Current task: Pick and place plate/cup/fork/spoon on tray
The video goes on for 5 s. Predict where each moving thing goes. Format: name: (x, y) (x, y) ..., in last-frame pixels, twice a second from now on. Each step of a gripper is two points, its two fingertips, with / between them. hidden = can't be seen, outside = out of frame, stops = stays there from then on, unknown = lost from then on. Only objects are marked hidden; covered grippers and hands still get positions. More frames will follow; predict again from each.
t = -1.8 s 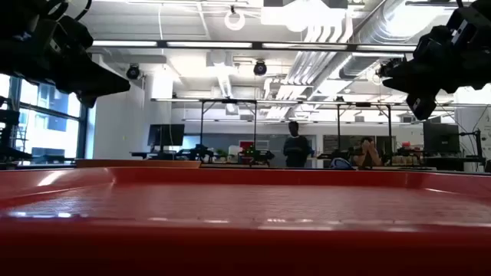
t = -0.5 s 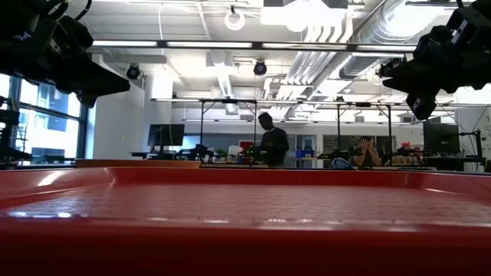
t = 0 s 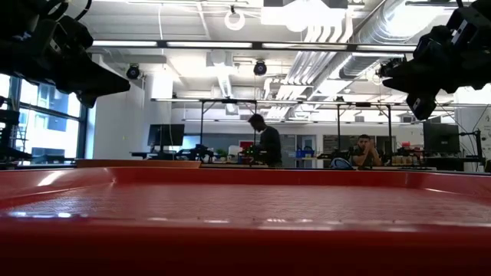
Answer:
robot's left gripper: (129, 88)/(128, 85) (129, 88)/(128, 86) (129, 88)/(128, 85) (129, 87)/(128, 85) (132, 83)/(131, 81) (137, 56)/(137, 53) (133, 32)/(133, 27) (122, 4)/outside outside (167, 15)/(168, 13) (164, 44)/(165, 42)
robot's right gripper: (387, 77)/(384, 84) (387, 77)/(384, 84) (387, 77)/(384, 84) (387, 77)/(384, 84) (383, 80)/(381, 87) (376, 44)/(375, 51) (384, 22)/(383, 29) (371, 29)/(374, 34) (361, 36)/(365, 39) (360, 64)/(367, 67) (361, 102)/(374, 104)

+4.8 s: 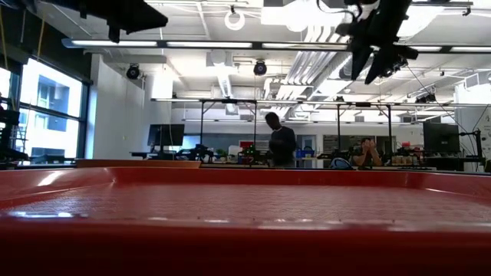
metal spoon: hidden hidden hidden hidden hidden hidden hidden (350, 121) (377, 121) (405, 121) (428, 130)
robot's left gripper: (167, 26)/(168, 24) (161, 54)/(162, 53) (160, 57)/(161, 55) (160, 57)/(161, 55) (160, 57)/(161, 55) (160, 57)/(161, 55) (160, 57)/(161, 55) (160, 57)/(161, 56) (156, 65)/(158, 63) stops
robot's right gripper: (353, 82)/(365, 86) (373, 130)/(387, 131) (374, 154)/(389, 155) (371, 165)/(386, 167) (377, 184)/(392, 184) (380, 182)/(381, 182) (374, 176)/(375, 176) (347, 123)/(347, 123) (352, 89)/(353, 89) (378, 105)/(378, 105) (410, 139)/(410, 139)

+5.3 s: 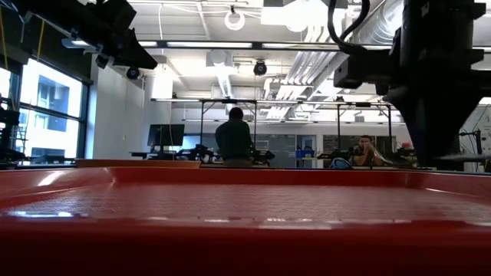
metal spoon: (431, 159) (428, 176) (429, 182) (429, 184) stops
robot's left gripper: (155, 67)/(157, 66) (155, 67)/(157, 66) (155, 67)/(157, 66) (155, 67)/(157, 66) (155, 67)/(157, 66) (155, 67)/(157, 66) (155, 67)/(157, 66) (155, 67)/(157, 66) (158, 62)/(159, 62) (159, 40)/(159, 39) (162, 47)/(164, 44)
robot's right gripper: (429, 166)/(429, 166) (434, 184)/(434, 184) (444, 189)/(444, 189) (453, 193)/(456, 193) (453, 198)/(457, 198) (440, 198)/(465, 199) (445, 199)/(473, 199) (448, 197)/(476, 197) (374, 108)/(393, 108) (310, 64)/(324, 67) (301, 60)/(313, 62)

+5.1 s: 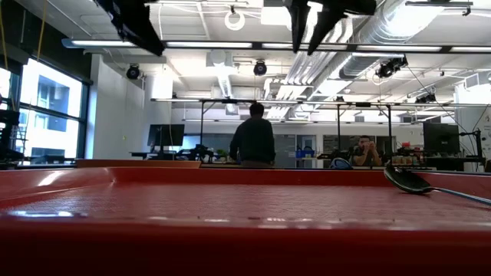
orange plate: (138, 166) (138, 166) (138, 166) (138, 166) (138, 166) (138, 166) (139, 165) (144, 159) (164, 138) (181, 113) (220, 75)
robot's left gripper: (161, 57)/(163, 53) (147, 92)/(151, 88) (145, 123)/(150, 121) (152, 146)/(155, 144) (155, 158)/(159, 157) (151, 171)/(154, 173) (150, 172)/(151, 172) (147, 159)/(147, 159) (158, 120)/(158, 120) (152, 97)/(152, 97) (169, 75)/(169, 75)
robot's right gripper: (297, 52)/(309, 55) (281, 7)/(291, 12) (283, 9)/(292, 13) (288, 14)/(297, 18) (290, 16)/(299, 19) (290, 16)/(299, 19) (290, 16)/(299, 19) (290, 15)/(299, 18) (289, 21)/(298, 23) (289, 28)/(297, 29) (288, 28)/(297, 30)

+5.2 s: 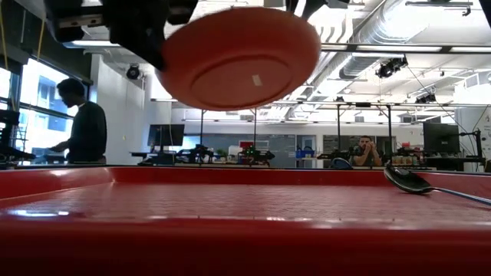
orange plate: (238, 58) (258, 31) (278, 57) (281, 110) (278, 165) (282, 157) (291, 167) (283, 177) (277, 177) (296, 178) (296, 178)
robot's left gripper: (167, 69)/(166, 69) (162, 48)/(162, 48) (164, 84)/(163, 85) (149, 139)/(148, 140) (138, 171)/(137, 171) (120, 168)/(119, 169) (134, 165)/(129, 167) (141, 161)/(123, 168) (116, 166)/(96, 172) (139, 139)/(120, 146) (145, 85)/(129, 90)

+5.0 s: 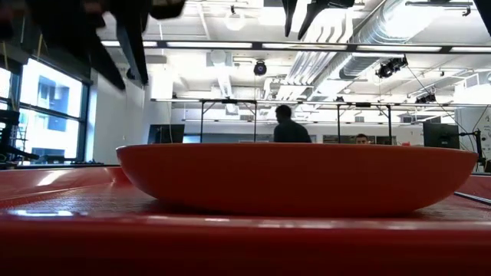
robot's left gripper: (145, 85)/(129, 90) (142, 29)/(134, 28) (157, 34)/(153, 34) (159, 50)/(158, 50) (156, 56)/(156, 56) stops
robot's right gripper: (289, 37)/(299, 39) (289, 40)/(299, 43) (292, 48)/(301, 51) (292, 68)/(301, 70) (283, 108)/(292, 109) (282, 139)/(290, 139) (276, 144)/(284, 144) (277, 159)/(285, 158) (277, 167)/(286, 166) (282, 178)/(290, 176) (287, 179)/(289, 179)

